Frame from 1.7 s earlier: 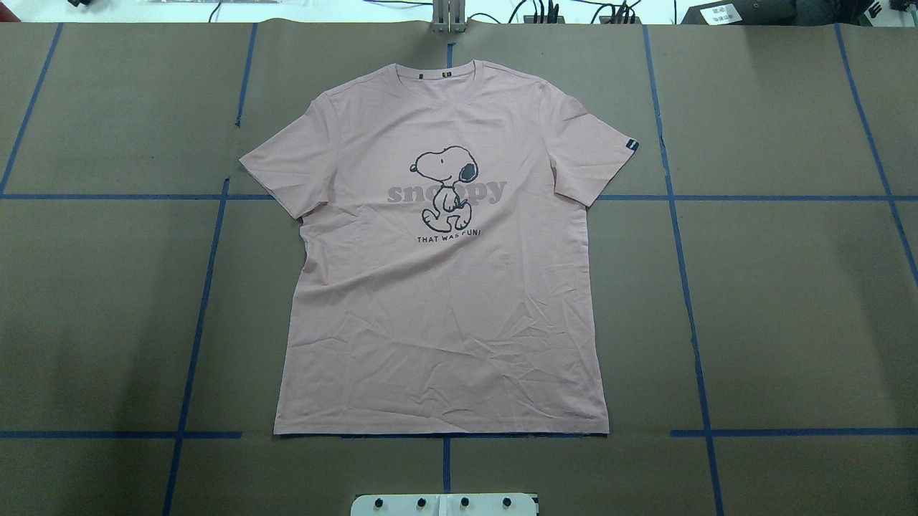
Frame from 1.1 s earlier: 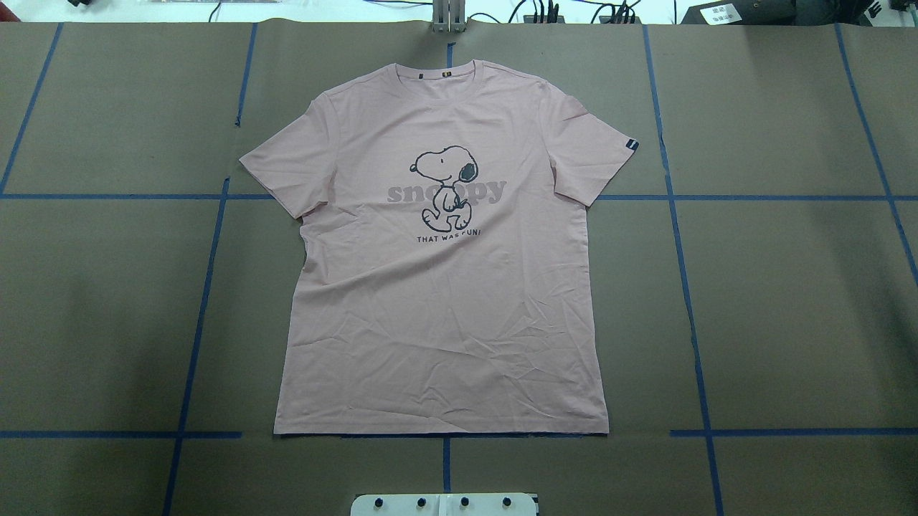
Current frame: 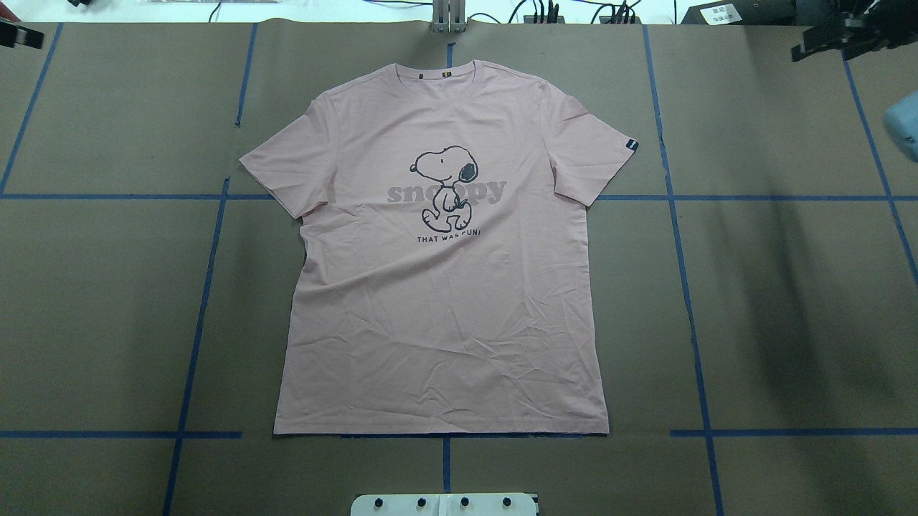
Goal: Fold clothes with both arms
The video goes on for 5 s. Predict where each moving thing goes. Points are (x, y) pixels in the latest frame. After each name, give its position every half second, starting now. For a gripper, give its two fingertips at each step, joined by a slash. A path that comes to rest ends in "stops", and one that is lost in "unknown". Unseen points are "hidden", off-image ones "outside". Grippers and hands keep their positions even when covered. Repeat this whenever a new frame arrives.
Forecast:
robot's left gripper: (5, 19)/(48, 42) (61, 41)/(104, 58) (68, 40)/(110, 57) stops
robot's right gripper: (785, 58)/(833, 57) (666, 83)/(711, 86) (623, 115)/(655, 118) (615, 125)/(643, 127) (615, 133)/(643, 136) (615, 136)/(639, 138) (614, 139)/(637, 141) (624, 139)/(625, 139) (600, 118)/(601, 118) (533, 103)/(534, 103) (494, 107)/(518, 112)

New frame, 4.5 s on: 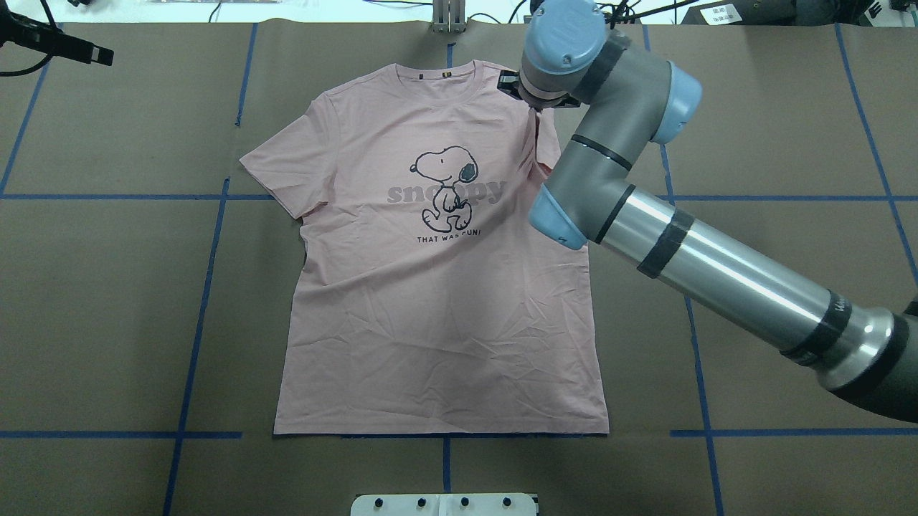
robot's left gripper: (68, 41)/(112, 58) (70, 42)/(113, 59) (104, 61)/(149, 74) (166, 101)/(210, 104) (210, 136)/(242, 134) (229, 151)/(257, 149) (235, 155)/(258, 154) (245, 161)/(257, 161) (254, 158)/(254, 158) (254, 137)/(254, 137) (314, 124)/(315, 124)
robot's right gripper: (534, 103)/(535, 103) (495, 108)/(518, 113) (489, 81)/(540, 87) (617, 52)/(669, 49) (672, 53)/(723, 47) (676, 55)/(728, 48) stops

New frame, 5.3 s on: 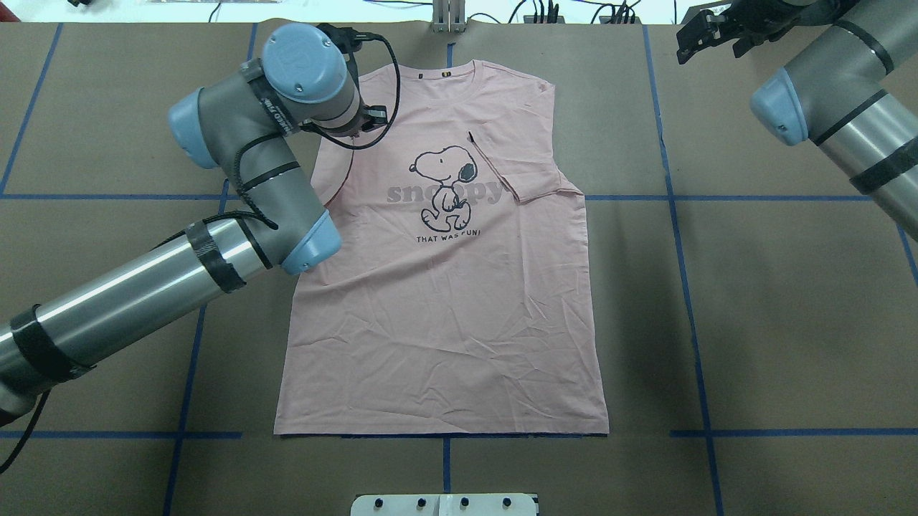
robot's left gripper: (355, 132)/(356, 131) (364, 131)/(381, 132) (335, 145)/(389, 150) (308, 217)/(363, 224) (302, 328)/(357, 323) (292, 393)/(325, 386) (279, 404)/(311, 397) (273, 416)/(305, 410) (271, 424)/(303, 419) (275, 427)/(301, 423) (278, 427)/(298, 424)
robot's right gripper: (680, 60)/(732, 54) (676, 61)/(727, 55) (620, 109)/(675, 112) (591, 256)/(650, 266) (580, 352)/(637, 369) (577, 374)/(628, 391) stops

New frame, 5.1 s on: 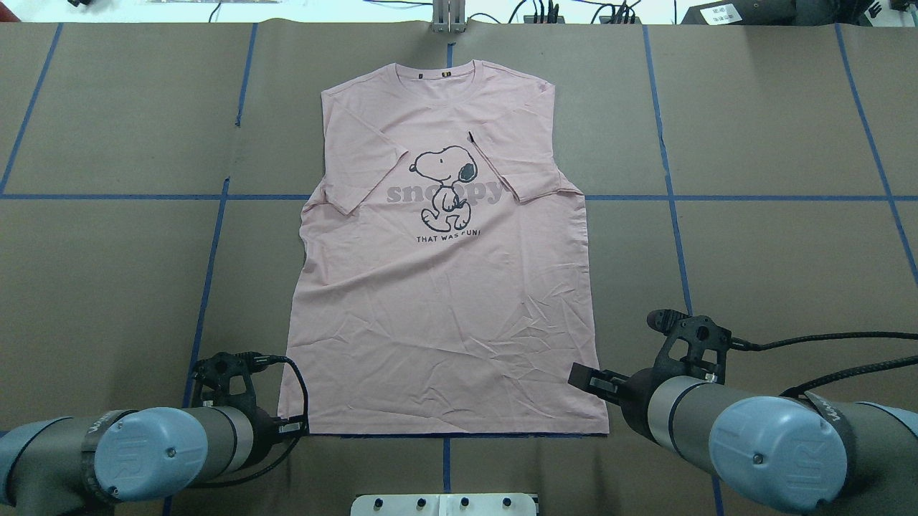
pink Snoopy T-shirt: (442, 259) (442, 259) (442, 259) (442, 259) (442, 259) (442, 259) (442, 259) (442, 265) (444, 287) (445, 309) (444, 305)
robot's left gripper: (278, 427)/(297, 424) (286, 426)/(291, 425) (291, 426)/(292, 426) (295, 427)/(296, 427) (296, 427)/(296, 427) (295, 428)/(296, 427) (296, 428)/(297, 427) (297, 428)/(298, 428) (302, 441)/(303, 441) (278, 450)/(279, 450) (282, 340)/(284, 340)
robot's right gripper: (579, 374)/(630, 391) (578, 375)/(630, 392) (580, 391)/(629, 408) (580, 415)/(621, 430) (581, 423)/(615, 435) (580, 424)/(614, 435) (578, 418)/(606, 428) (591, 408)/(593, 409) (594, 397)/(595, 397) (642, 402)/(644, 403) (606, 326)/(607, 327)

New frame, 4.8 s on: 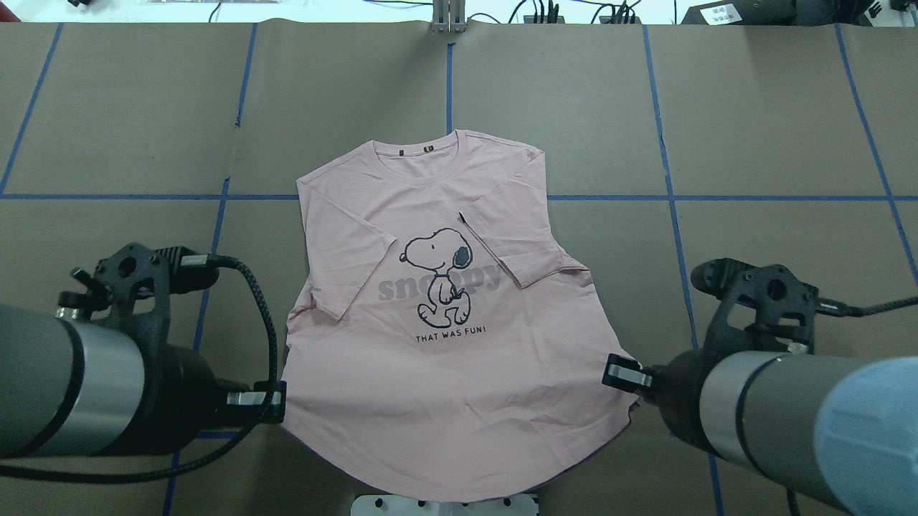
pink Snoopy T-shirt: (446, 321) (441, 285) (436, 250) (434, 235) (432, 226) stops
robot's left gripper: (279, 407)/(280, 407) (288, 264)/(289, 264) (283, 180)/(284, 180) (276, 138)/(280, 138) (244, 139)/(284, 144) (232, 156)/(282, 163) (240, 253)/(288, 252) (277, 307)/(306, 304) (282, 315)/(310, 312) stops
robot's right gripper: (630, 378)/(631, 378) (580, 260)/(581, 260) (573, 177)/(574, 178) (563, 137)/(567, 139) (555, 127)/(590, 136) (552, 129)/(602, 136) (557, 130)/(607, 136) stops

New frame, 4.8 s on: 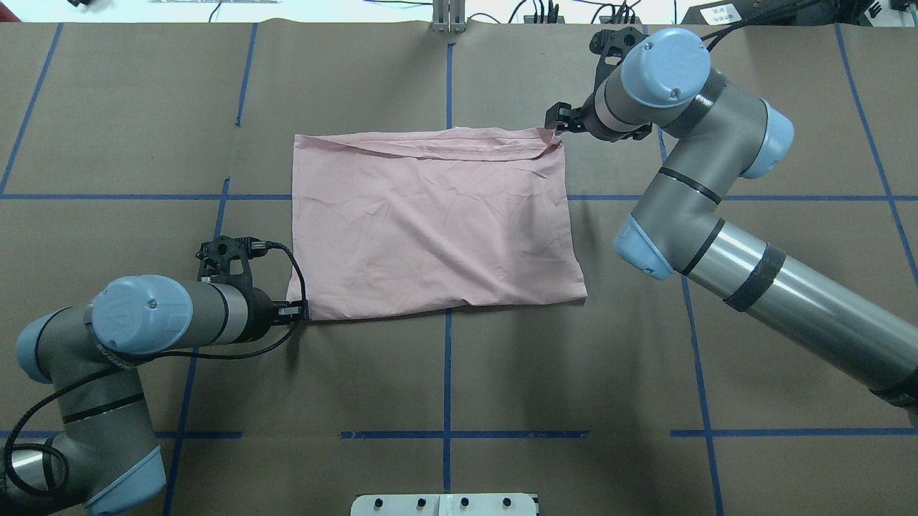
pink Snoopy T-shirt: (432, 222) (432, 222) (426, 216) (391, 198) (365, 177) (355, 166) stops
robot's left gripper: (286, 314)/(309, 312) (297, 313)/(298, 312) (279, 275)/(279, 275) (229, 172)/(229, 172) (227, 88)/(228, 88) (200, 67)/(217, 73) (150, 41)/(196, 60) stops
robot's right gripper: (559, 131)/(609, 137) (559, 130)/(610, 136) (546, 125)/(591, 131) (522, 131)/(567, 133) (519, 135)/(566, 132) (516, 137)/(566, 134) (464, 138)/(514, 136) (423, 162)/(471, 171) (422, 187)/(460, 199) (429, 199)/(463, 209) (433, 206)/(467, 217)

